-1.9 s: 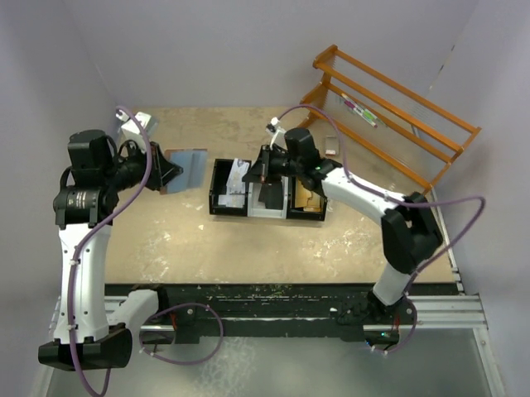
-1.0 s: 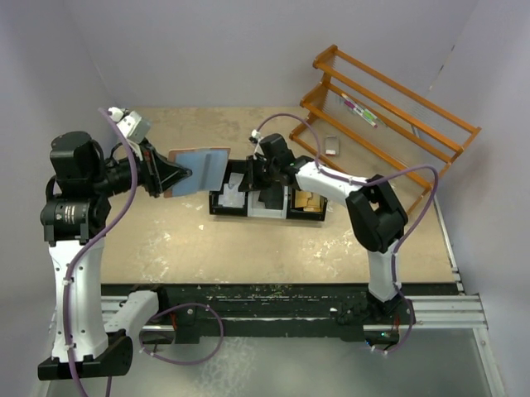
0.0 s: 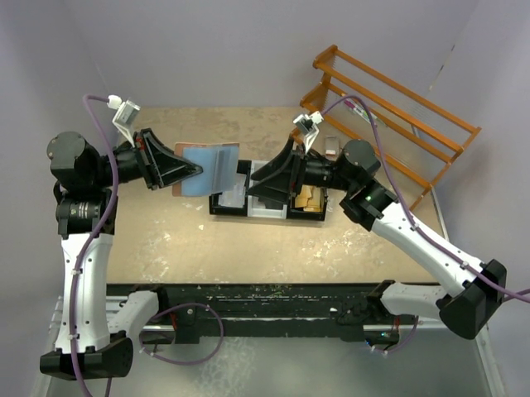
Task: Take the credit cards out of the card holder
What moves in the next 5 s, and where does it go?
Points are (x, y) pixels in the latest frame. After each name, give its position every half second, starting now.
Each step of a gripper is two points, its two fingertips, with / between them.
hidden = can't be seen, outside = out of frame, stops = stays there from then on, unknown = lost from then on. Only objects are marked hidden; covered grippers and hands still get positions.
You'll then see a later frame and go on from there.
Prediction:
robot's right gripper: (249, 189)/(251, 177) (248, 188)/(251, 178) (243, 187)/(248, 179) (238, 181)/(242, 173) (249, 195)/(251, 185) (244, 192)/(244, 185) (241, 185)/(241, 178) (241, 186)/(241, 179) (243, 187)/(242, 181) (240, 183)/(240, 176) (227, 184)/(225, 177)

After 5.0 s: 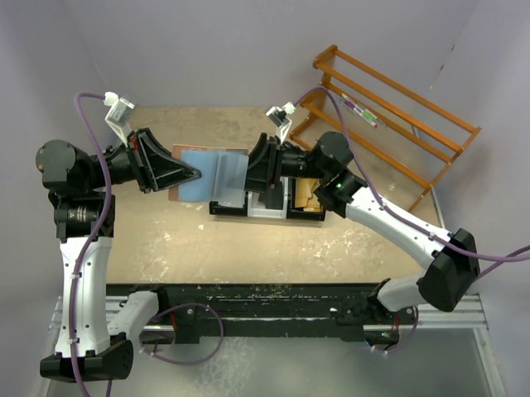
brown card holder with blue sleeves: (210, 175) (210, 149) (214, 178) (212, 177) (203, 176) (195, 174) (195, 173) (209, 173) (218, 169) (208, 172) (200, 172)
robot's left gripper: (200, 169)/(200, 170) (197, 161)/(202, 169) (190, 174)/(206, 192) (186, 173)/(204, 189) (192, 180)/(208, 199) (185, 179)/(204, 193) (170, 175)/(187, 182) (178, 172)/(200, 183) (193, 172)/(208, 186) (198, 180)/(212, 199) (187, 172)/(206, 185)
robot's right gripper: (227, 183)/(226, 176) (224, 161)/(225, 161) (226, 186)/(228, 185) (227, 182)/(230, 181) (215, 184)/(217, 183) (204, 180)/(206, 179) (208, 191)/(211, 190) (220, 184)/(222, 183) (231, 173)/(233, 172) (213, 170)/(215, 169) (216, 178)/(218, 177)

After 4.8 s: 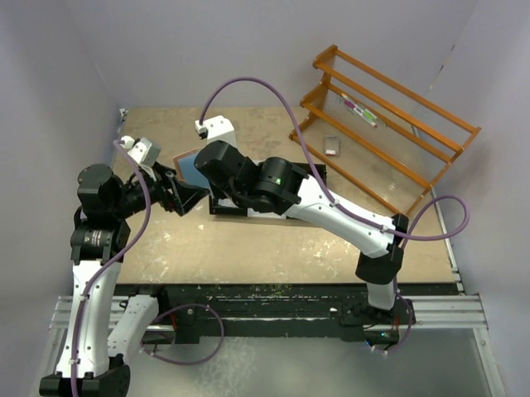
brown card holder with blue sleeves: (201, 172) (198, 171) (196, 170) (191, 170) (199, 173) (209, 173) (218, 173) (223, 172) stops
robot's left gripper: (191, 174)/(208, 189) (198, 179)/(213, 194) (195, 179)/(209, 188) (197, 185)/(206, 189) (189, 180)/(201, 185) (199, 182)/(209, 186) (206, 184)/(206, 184) (209, 186)/(209, 187) stops
robot's right gripper: (216, 178)/(218, 177) (216, 178)/(218, 177) (212, 179)/(214, 178) (206, 179)/(208, 178) (219, 182)/(221, 181) (224, 179)/(226, 178) (233, 182)/(235, 181) (241, 183)/(247, 176) (248, 186)/(251, 181) stops

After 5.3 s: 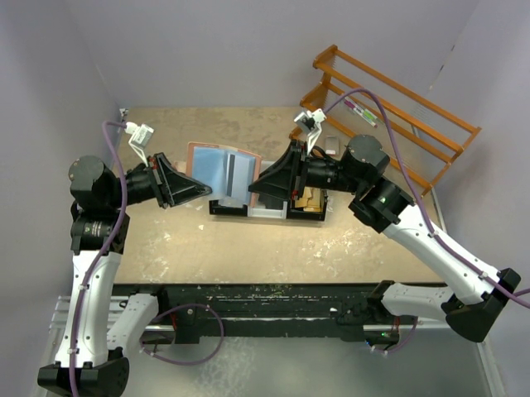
brown card holder with blue sleeves: (223, 173) (222, 171) (222, 169) (222, 168) (224, 169) (223, 167) (222, 165) (221, 167) (220, 155) (205, 164) (205, 165)
grey card with black stripe: (237, 177) (237, 175) (236, 173) (235, 171) (239, 173) (238, 171) (237, 169) (237, 170) (235, 161) (219, 169) (219, 172)
robot's left gripper: (211, 186)/(211, 187) (210, 186)/(210, 186) (210, 185)/(210, 185) (210, 184)/(210, 184) (210, 185)/(210, 185) (210, 183)/(210, 183) (209, 181)/(209, 181) (197, 168)/(206, 173) (202, 188)/(212, 199) (198, 179)/(210, 185) (193, 173)/(195, 173)
robot's right gripper: (249, 186)/(250, 182) (249, 185)/(250, 183) (249, 179)/(250, 178) (245, 178)/(249, 174) (245, 179)/(249, 174) (242, 172)/(243, 171) (241, 171)/(242, 171) (243, 172)/(244, 171) (241, 162)/(243, 163) (221, 173)/(223, 174) (224, 171)/(225, 171)

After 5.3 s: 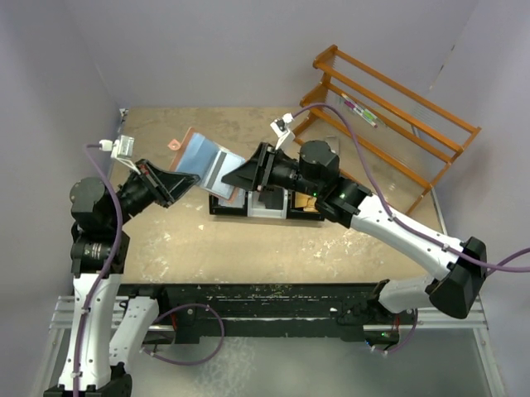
brown card holder with blue sleeves: (208, 165) (227, 184) (228, 183) (229, 181) (224, 172) (218, 163) (215, 160) (217, 167) (219, 173) (219, 176) (221, 179)
grey card with black stripe: (223, 174) (237, 200) (235, 199) (232, 198) (221, 187) (209, 176) (203, 172) (205, 176) (207, 180) (208, 182) (210, 185)
robot's left gripper: (197, 174)/(198, 174) (212, 189)/(212, 189) (212, 200)/(212, 200) (207, 184)/(213, 203) (210, 184)/(212, 195) (208, 178)/(208, 184) (207, 179)/(207, 180) (198, 163)/(200, 163) (204, 188)/(206, 189) (208, 192)/(208, 193) (208, 194)/(209, 195)
robot's right gripper: (223, 178)/(229, 179) (239, 187)/(250, 166) (220, 207)/(221, 189) (215, 176)/(215, 176) (227, 140)/(227, 140) (205, 144)/(205, 144) (211, 144)/(211, 144) (264, 137)/(278, 141) (238, 179)/(244, 173) (223, 189)/(228, 185) (219, 183)/(221, 181)

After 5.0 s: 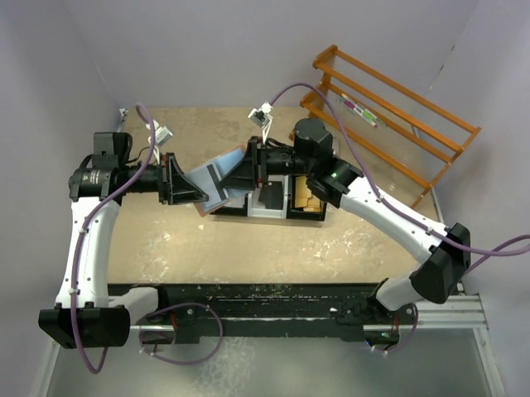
robot's right gripper: (220, 183)/(222, 180) (219, 186)/(221, 182) (222, 182)/(226, 177) (217, 178)/(218, 176) (218, 178)/(218, 178) (225, 183)/(225, 183) (227, 181)/(227, 179) (221, 179)/(222, 177) (219, 177)/(219, 177) (224, 176)/(224, 176) (229, 172)/(229, 172)

